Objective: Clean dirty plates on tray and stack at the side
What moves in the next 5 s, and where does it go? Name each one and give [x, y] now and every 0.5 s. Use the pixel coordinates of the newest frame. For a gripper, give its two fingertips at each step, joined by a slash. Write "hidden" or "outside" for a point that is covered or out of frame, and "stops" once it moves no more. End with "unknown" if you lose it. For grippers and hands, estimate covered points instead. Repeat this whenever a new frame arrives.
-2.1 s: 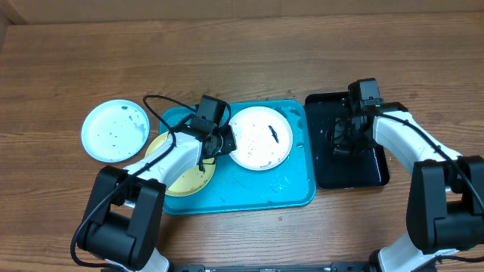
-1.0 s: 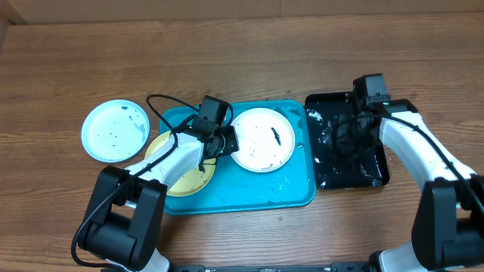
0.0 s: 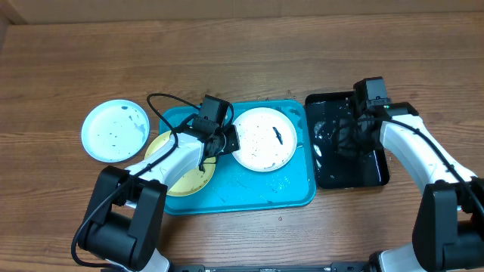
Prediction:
green sponge: [347, 141] [325, 118] [291, 118] [287, 128] [284, 137] [265, 142] [247, 142] [242, 131] [243, 120] [248, 113] [315, 108]
robot's right gripper: [348, 142]/[348, 142] [327, 116]/[327, 116] [283, 129]/[283, 129] [281, 139]/[289, 136] [284, 138]/[285, 138] [267, 144]/[267, 144] [245, 153]/[245, 153] [241, 134]/[241, 134] [242, 125]/[242, 125] [249, 117]/[249, 117] [315, 116]/[316, 116]

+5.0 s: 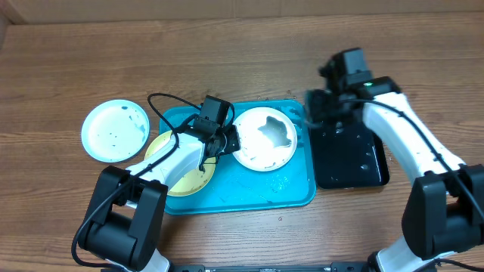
white plate: [265, 139] [265, 139] [265, 139] [265, 139] [267, 122] [291, 99] [331, 102] [338, 95] [343, 90] [345, 104] [289, 95]
green sponge: [315, 108] [348, 131] [347, 138] [347, 139] [347, 139] [347, 139] [347, 139] hidden hidden hidden [347, 140]
robot's left gripper: [231, 143]/[231, 143] [231, 143]/[231, 143] [229, 143]/[233, 142] [232, 142]/[233, 142] [231, 126]/[231, 126] [254, 96]/[254, 96] [298, 97]/[298, 97] [319, 88]/[319, 88] [320, 81]/[320, 81] [320, 86]/[320, 86] [269, 97]/[269, 97]
robot's right gripper: [315, 116]/[316, 116] [349, 137]/[350, 137] [348, 125]/[370, 126] [400, 116]/[436, 132] stops

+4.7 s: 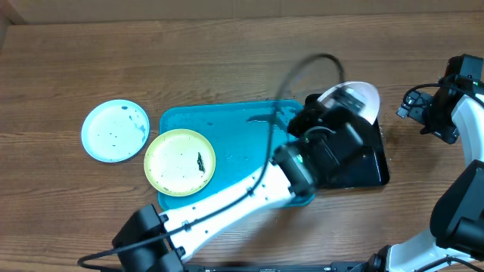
white plate: [346, 110] [250, 85] [206, 100] [161, 115] [116, 130] stops
yellow plate: [180, 162] [180, 162] [180, 162] [180, 162] [180, 162] [180, 162] [180, 162] [191, 162] [215, 160] [240, 159] [246, 157]
robot's left gripper: [313, 102]/[313, 102] [207, 92]/[208, 92] [73, 145]/[73, 145] [85, 148]/[87, 145] [110, 146]/[124, 125] [142, 157]/[160, 149] [144, 172]/[156, 167] [149, 171]/[155, 168] [175, 174]/[177, 174] [211, 165]/[213, 165] [212, 154]/[217, 153]
robot's right gripper: [402, 116]/[438, 133] [402, 116]/[437, 133] [402, 116]/[437, 133] [402, 116]/[437, 133] [402, 116]/[437, 133] [402, 116]/[437, 133] [402, 116]/[437, 133] [402, 116]/[438, 133] [402, 116]/[437, 133] [402, 116]/[437, 133] [399, 99]/[432, 117]

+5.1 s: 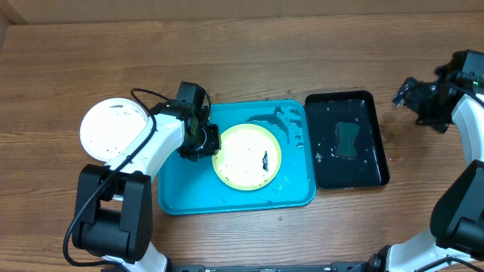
yellow plate: [247, 157] [247, 157] [247, 157] [247, 157] [247, 157] [247, 157] [248, 153] [250, 150] [251, 148] stops
green sponge: [347, 140] [347, 140] [347, 140] [347, 139] [347, 139] [347, 139] [348, 139] [349, 140] [339, 134] [321, 124] [298, 120]
robot's right gripper: [389, 103]/[420, 120] [350, 126]/[372, 133] [338, 142]/[360, 142] [341, 142]/[355, 143] [342, 142]/[353, 143] [347, 142]/[347, 142] [347, 144]/[348, 144] [350, 141]/[350, 141] [349, 143]/[349, 143] [349, 132]/[349, 132] [288, 123]/[288, 123]

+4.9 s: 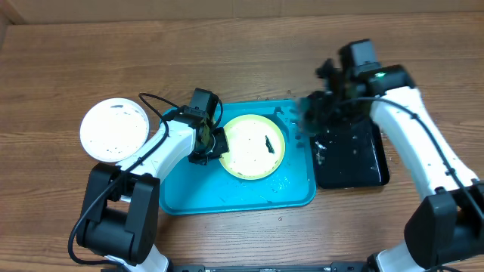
yellow plate: [252, 147] [252, 147] [252, 147] [250, 148] [251, 147] [252, 148] [253, 148] [260, 140] [274, 121] [289, 101] [341, 108]
green sponge: [307, 116] [264, 139] [271, 146] [235, 153] [281, 125] [307, 129] [333, 133] [349, 135] stops
robot's left gripper: [218, 154]/[219, 154] [218, 154]/[219, 154] [219, 155]/[219, 154] [218, 155]/[218, 155] [218, 155]/[218, 155] [218, 154]/[219, 154] [216, 156]/[220, 155] [222, 156]/[222, 156] [222, 139]/[222, 139] [253, 104]/[253, 104] [302, 104]/[302, 104]
robot's right gripper: [303, 121]/[303, 121] [266, 141]/[266, 141] [271, 146]/[271, 146] [233, 159]/[233, 158] [283, 129]/[283, 129] [347, 136]/[347, 136] [348, 116]/[367, 117] [393, 106]/[430, 118] [396, 101]/[432, 114] stops

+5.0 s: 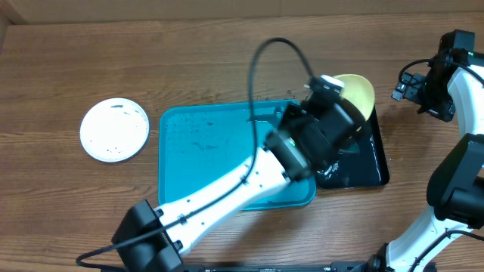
yellow plate: [344, 109] [350, 98] [347, 98] [343, 105] [296, 104] [193, 96] [121, 112] [114, 121] [113, 125] [114, 128] [115, 129]
robot's left gripper: [304, 104]/[304, 104] [327, 92]/[327, 92] [325, 90]/[325, 90] [324, 98]/[324, 98] [276, 96]/[276, 96] [147, 105]/[147, 105] [89, 140]/[89, 140] [89, 141]/[89, 141] [86, 146]/[86, 146] [79, 152]/[103, 124] [135, 116]/[164, 102]

